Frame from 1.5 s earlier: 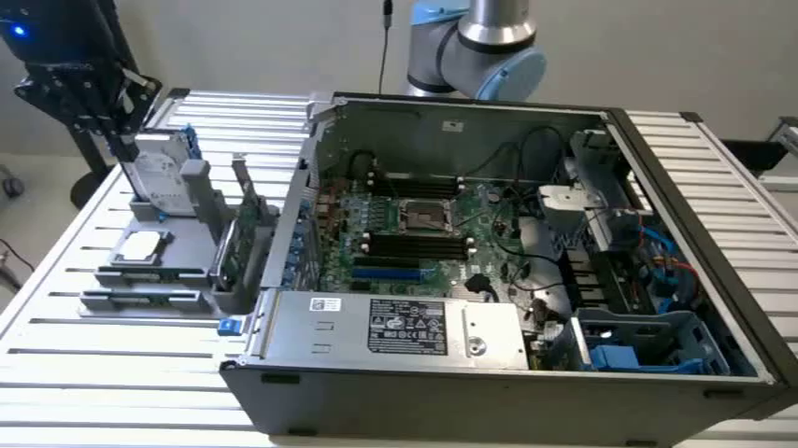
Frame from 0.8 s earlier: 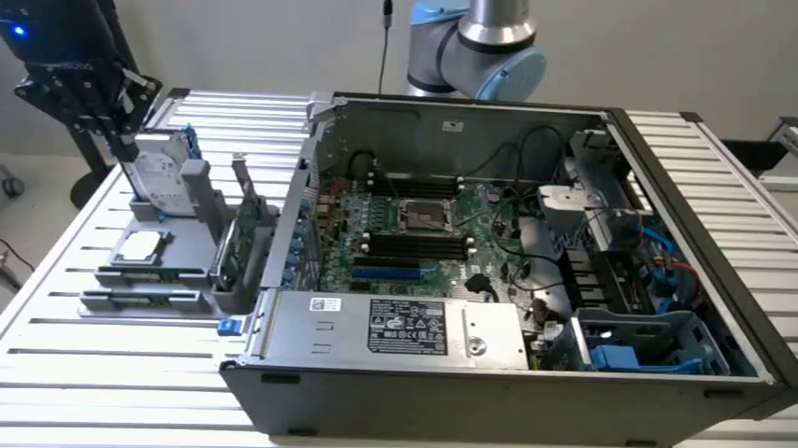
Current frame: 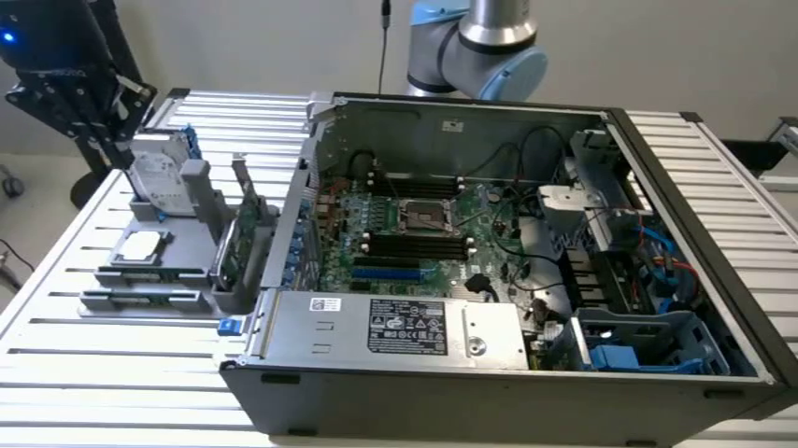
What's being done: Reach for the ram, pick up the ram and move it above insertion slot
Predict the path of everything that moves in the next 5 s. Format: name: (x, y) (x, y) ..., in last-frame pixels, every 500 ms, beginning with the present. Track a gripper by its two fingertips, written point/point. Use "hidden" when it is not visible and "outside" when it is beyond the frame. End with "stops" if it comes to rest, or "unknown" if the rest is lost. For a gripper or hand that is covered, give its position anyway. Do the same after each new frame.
black two-finger gripper: (122, 168)/(128, 164) (113, 177)/(119, 173) (103, 186)/(110, 182) (94, 195)/(100, 191) (88, 200)/(95, 197) stops

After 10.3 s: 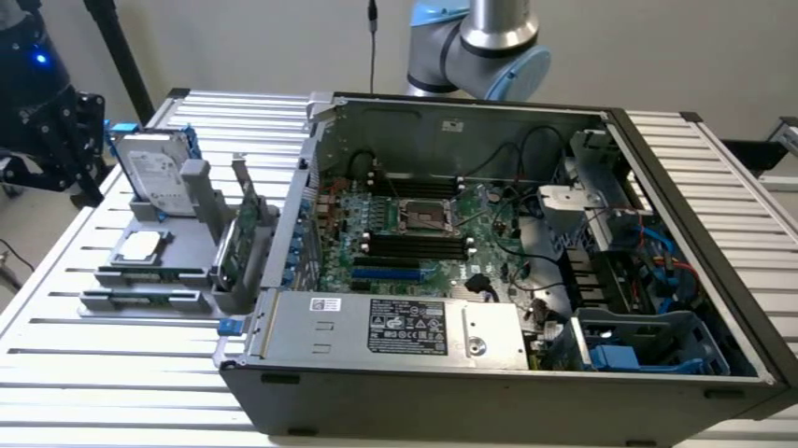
black two-finger gripper: (94, 204)/(98, 199) (94, 204)/(99, 199) (94, 205)/(100, 198) (95, 205)/(101, 198) (92, 211)/(104, 196) (89, 220)/(107, 196) (89, 231)/(108, 206) (91, 242)/(109, 217) (95, 249)/(113, 224) (100, 256)/(117, 230) (105, 263)/(120, 237)

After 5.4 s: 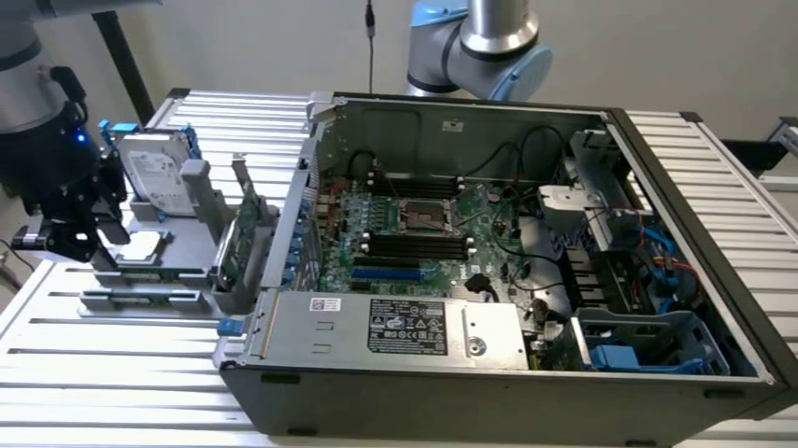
black two-finger gripper: (108, 269)/(123, 243) (112, 274)/(127, 248) (116, 280)/(130, 254) (120, 285)/(134, 259) (125, 290)/(137, 264) (128, 293)/(141, 266) (131, 295)/(143, 269) (133, 297)/(145, 273) (136, 301)/(147, 276) (138, 305)/(150, 280) (141, 309)/(152, 284)

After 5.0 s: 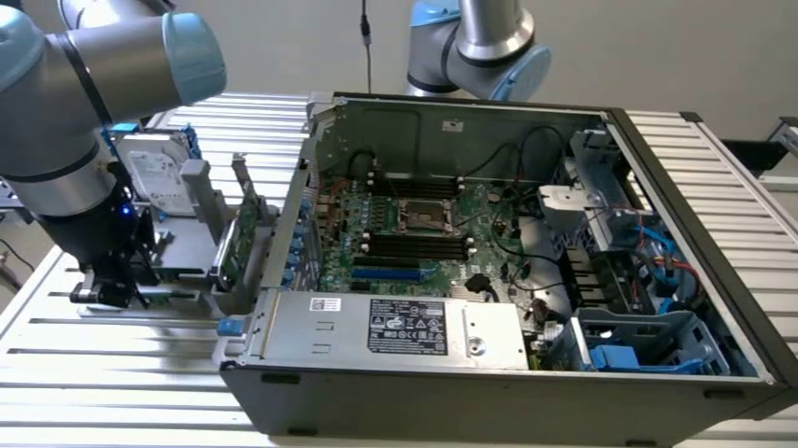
green RAM stick: (142, 300) (142, 300) (142, 299) (142, 297) (139, 292) (136, 287) (133, 281) (130, 276) (125, 265) (118, 253) (112, 241)
black two-finger gripper: (141, 309)/(152, 284) (145, 304)/(150, 294) (147, 301)/(150, 297) (147, 300)/(150, 296) (144, 295)/(147, 291) (142, 289)/(144, 285) (139, 284)/(142, 279) (136, 279)/(139, 274) (132, 268)/(134, 263) (126, 256)/(129, 251) (121, 244)/(123, 239)

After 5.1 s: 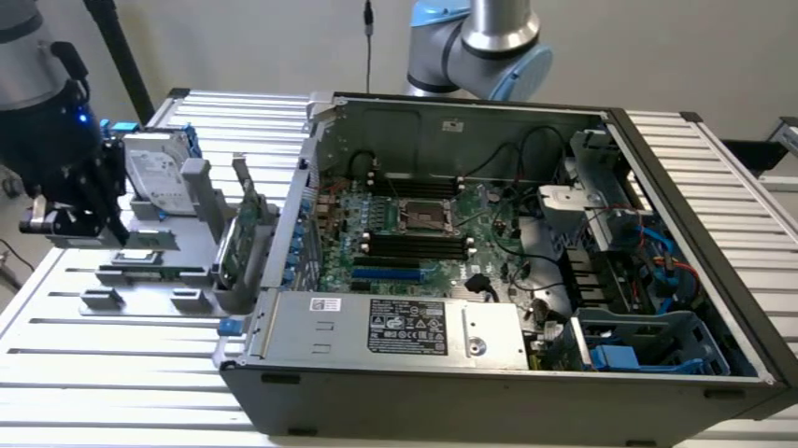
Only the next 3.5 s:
green RAM stick: (111, 239) (103, 226) (94, 211) (84, 195) (73, 178) (61, 158) (51, 140) (49, 137)
black two-finger gripper: (120, 241)/(122, 236) (113, 228)/(115, 223) (105, 214)/(107, 208) (96, 199)/(98, 193) (85, 180)/(88, 174) (74, 161)/(76, 154) (63, 144)/(66, 137) (62, 141)/(64, 134)

